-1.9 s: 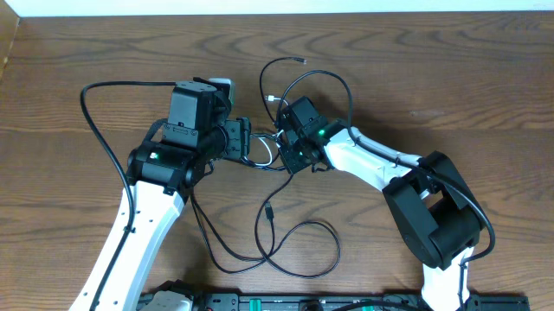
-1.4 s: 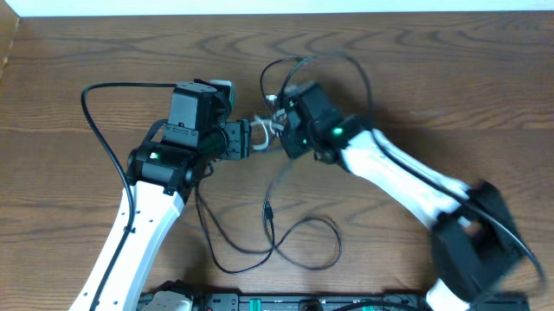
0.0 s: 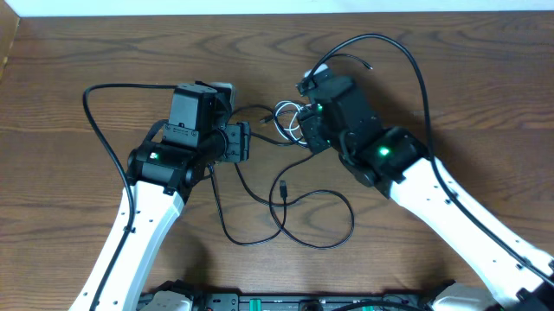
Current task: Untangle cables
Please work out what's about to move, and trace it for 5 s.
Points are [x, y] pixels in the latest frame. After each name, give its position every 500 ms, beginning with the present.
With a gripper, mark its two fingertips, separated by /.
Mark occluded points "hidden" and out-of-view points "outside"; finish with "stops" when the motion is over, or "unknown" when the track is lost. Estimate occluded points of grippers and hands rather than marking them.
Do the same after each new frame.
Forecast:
white cable: [292, 121] [295, 120] [299, 119] [298, 119] [300, 119] [304, 119] [315, 106] [364, 82] [412, 92] [451, 121] [469, 151]
robot's right gripper: [301, 116]/[322, 105] [292, 140]/[317, 135] [295, 139]/[322, 137] [296, 119]/[320, 123] [287, 125]/[302, 127] [294, 128]/[294, 128] [312, 79]/[312, 79] [392, 39]/[392, 39] outside outside outside

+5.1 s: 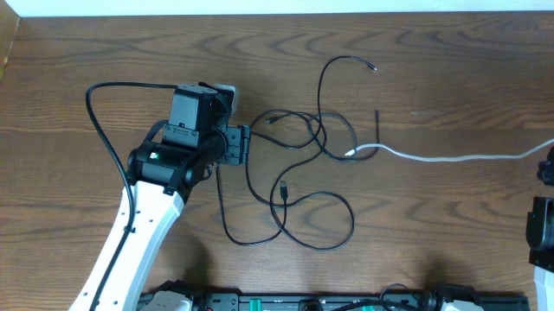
white cable: [472, 155] [463, 130] [441, 104] [455, 123] [459, 131] [448, 124] [443, 122] [442, 123] [440, 125] [438, 128] [434, 121]
robot's left gripper: [220, 131]/[250, 137] [223, 132]/[253, 138] [228, 134]/[257, 140] [228, 137]/[257, 143] [266, 143]/[288, 160] [304, 134]/[320, 154] [313, 114]/[325, 130] [314, 117]/[326, 132] [316, 114]/[328, 128] [320, 122]/[324, 125] [324, 84]/[325, 86]
robot's right gripper: outside outside [499, 38]/[499, 38] outside [552, 94]/[552, 94] [521, 92]/[521, 92] [508, 94]/[508, 94] [502, 99]/[502, 99] [498, 104]/[498, 104] stops

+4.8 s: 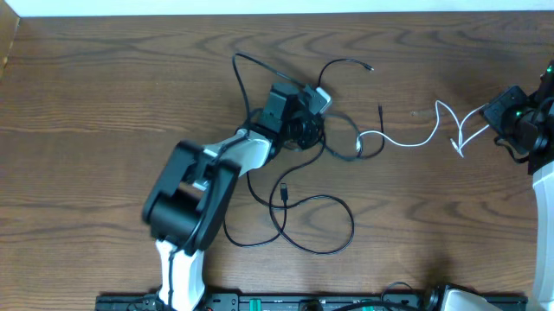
white cable: [439, 128] [426, 111] [372, 105] [450, 120] [496, 123] [521, 120] hidden hidden hidden hidden hidden
black cable with large USB plug: [267, 170] [266, 164] [222, 190] [196, 201] [196, 200] [213, 190] [241, 196] [254, 201] stops
black cable with small plugs: [308, 162] [308, 143] [230, 138] [174, 152] [167, 156] [194, 154] [223, 161] [238, 166] [242, 168] stops
robot's left gripper: [321, 121]/[322, 121] [275, 69]/[277, 70] [160, 70]/[162, 70] [50, 114]/[52, 113] [51, 118]/[53, 116] [125, 94]/[127, 93] [200, 92]/[202, 92] [235, 98]/[237, 99] [241, 102]/[242, 102] [240, 108]/[242, 109] [239, 117]/[241, 117]
robot's right gripper: [496, 109]/[496, 109] [497, 105]/[497, 105] [503, 106]/[503, 106] [531, 113]/[531, 113] [552, 109]/[552, 109] outside outside outside outside [505, 109]/[512, 147] [478, 107]/[493, 137]

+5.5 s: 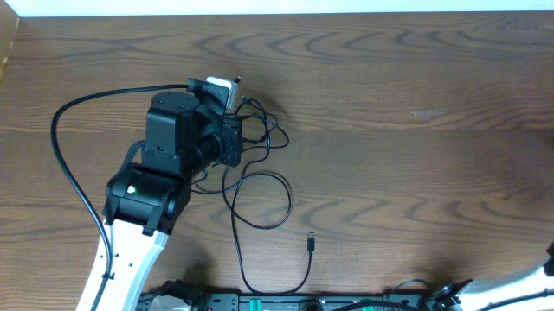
black cable with large USB plug: [258, 201] [258, 201] [258, 201] [258, 201] [258, 201] [257, 196] [255, 184] stops
black cable with small plugs: [246, 170] [246, 170] [246, 170] [246, 170] [247, 171] [250, 167] [256, 157] stops
robot's left gripper: [239, 118]/[241, 118] [239, 118]/[241, 118] [239, 118]/[241, 118] [239, 118]/[241, 118] [240, 118]/[241, 119] [222, 106]/[229, 109] [170, 103]/[187, 107] [167, 103]/[187, 107] [167, 103]/[187, 107] [175, 103]/[195, 107] [176, 103]/[196, 108]
robot's right gripper: outside outside outside/[552, 210] [525, 175]/[517, 204] [508, 174]/[514, 201] [396, 118]/[428, 126] [340, 126]/[369, 115] [296, 137]/[317, 122] [289, 142]/[306, 130] [276, 140]/[292, 131] [277, 141]/[277, 141]

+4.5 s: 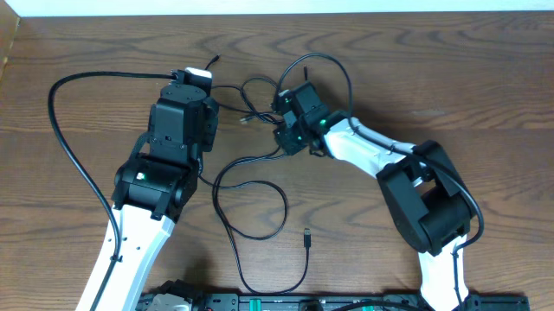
black cable with large USB plug: [254, 184] [252, 186] [259, 183] [267, 180] [267, 178] [268, 177] [268, 177] [268, 177] [268, 177] [265, 176] [259, 177]
black cable with small plugs: [255, 157] [254, 160] [259, 153] [283, 134] [319, 120] [355, 143] [377, 150] [382, 149] [382, 149] [380, 148] [372, 148]
robot's left gripper: [175, 103]/[195, 107] [176, 103]/[196, 108] [176, 104]/[197, 108] [252, 126]/[262, 132] [263, 140]/[272, 145] [263, 140]/[272, 145] [258, 128]/[268, 134] [235, 134]/[246, 140] [227, 143]/[238, 148] stops
robot's right gripper: [276, 140]/[292, 131] [277, 141]/[277, 141] [305, 137]/[305, 137] [320, 73]/[320, 73] [428, 32]/[428, 32] [552, 61]/[552, 61] [413, 64]/[463, 74] [323, 111]/[358, 110] [288, 135]/[314, 135] [278, 130]/[299, 130] [296, 132]/[296, 132]

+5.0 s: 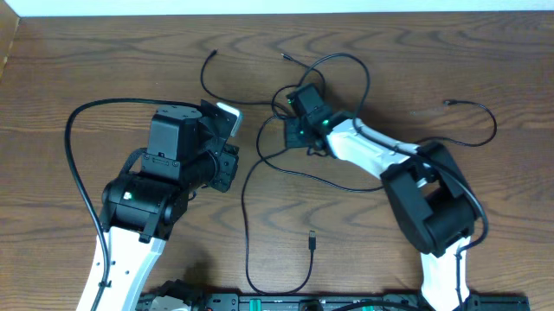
black cable with large USB plug: [259, 177] [327, 160] [411, 95] [485, 108] [528, 142] [522, 175] [489, 177] stops
robot's right gripper: [296, 132]/[296, 132] [351, 43]/[351, 43] outside outside outside outside outside outside [468, 125]/[494, 160] [453, 157]/[465, 172] [456, 161]/[462, 167]

